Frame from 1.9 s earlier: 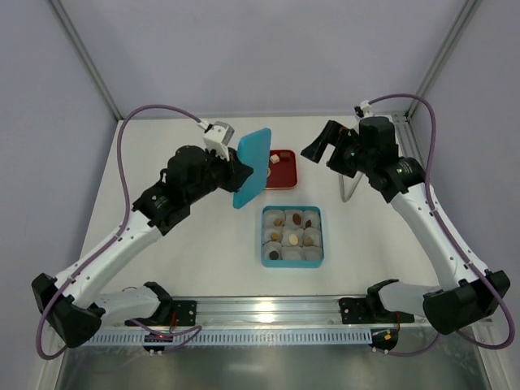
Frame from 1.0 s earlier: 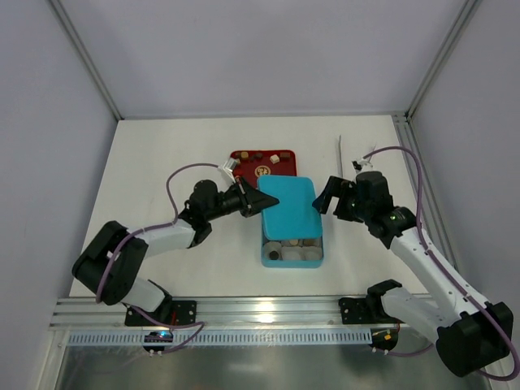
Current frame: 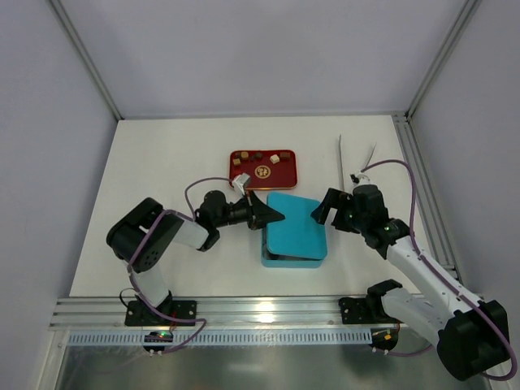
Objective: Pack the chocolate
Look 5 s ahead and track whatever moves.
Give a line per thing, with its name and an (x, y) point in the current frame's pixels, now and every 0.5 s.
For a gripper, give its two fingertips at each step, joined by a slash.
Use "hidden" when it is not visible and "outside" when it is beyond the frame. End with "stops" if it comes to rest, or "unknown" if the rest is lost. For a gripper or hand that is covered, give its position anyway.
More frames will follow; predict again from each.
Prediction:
robot's left gripper: (284, 217)/(284, 216) (283, 221)/(284, 220) (283, 223)/(283, 222) (281, 226)/(282, 225) (279, 229)/(280, 224) (274, 228)/(275, 223) (269, 226)/(270, 221) (265, 227)/(266, 222) (262, 227)/(263, 222) (260, 227)/(261, 222) (256, 231)/(258, 226)
robot's right gripper: (313, 214)/(337, 220) (312, 216)/(335, 222) (311, 217)/(334, 224) (308, 224)/(329, 230) (305, 224)/(323, 230) stops

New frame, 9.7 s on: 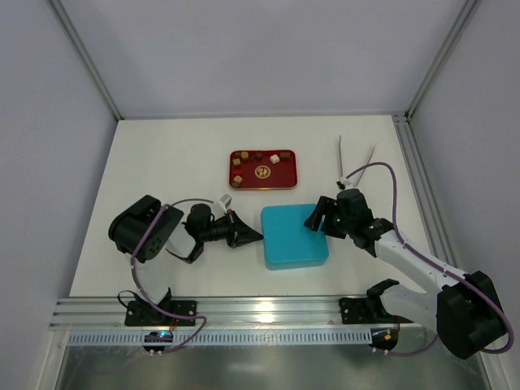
teal square lid: (295, 235) (294, 234) (293, 233) (288, 233) (284, 233) (282, 233) stops
teal chocolate box with paper cups: (295, 238) (294, 237) (293, 236) (288, 236) (284, 236) (282, 236) stops
robot's left gripper: (262, 236)/(262, 236) (262, 236)/(262, 236) (260, 234)/(260, 234) (255, 233)/(255, 233) (252, 230)/(252, 230) (249, 229)/(249, 229) (245, 227)/(246, 226) (244, 231)/(244, 231) (246, 233)/(246, 233) (246, 236)/(246, 236) (246, 238)/(246, 238)
robot's right gripper: (305, 223)/(321, 228) (304, 224)/(321, 228) (299, 226)/(319, 230) (296, 229)/(316, 232) (293, 229)/(313, 232) (292, 228)/(311, 231) stops

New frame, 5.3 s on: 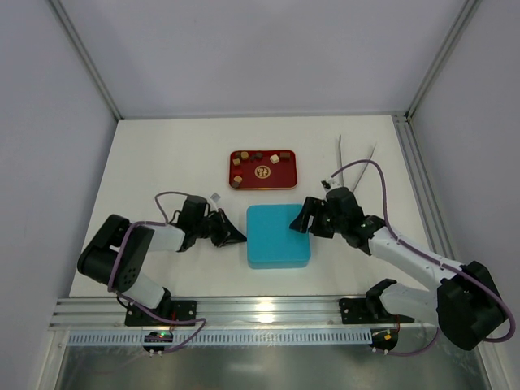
robot's left gripper: (246, 239)/(246, 238) (247, 241)/(247, 241) (247, 242)/(248, 242) (244, 236)/(246, 235) (233, 222)/(240, 218) (236, 219)/(245, 214) (239, 217)/(245, 214) (244, 213)/(248, 211) (237, 215)/(248, 211) (233, 237)/(244, 234) (239, 248)/(249, 247)

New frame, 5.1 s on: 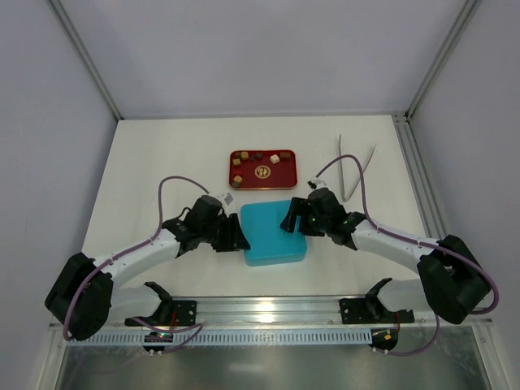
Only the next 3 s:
robot's left gripper: (239, 248)/(248, 247) (247, 249)/(253, 247) (240, 237)/(249, 234) (238, 217)/(248, 214) (243, 211)/(252, 209) (242, 211)/(251, 209) (237, 212)/(248, 210)
robot's right gripper: (282, 226)/(302, 228) (285, 224)/(304, 227) (287, 226)/(304, 229) (289, 229)/(307, 233) (292, 214)/(311, 218) (290, 204)/(301, 207) (290, 210)/(305, 214)

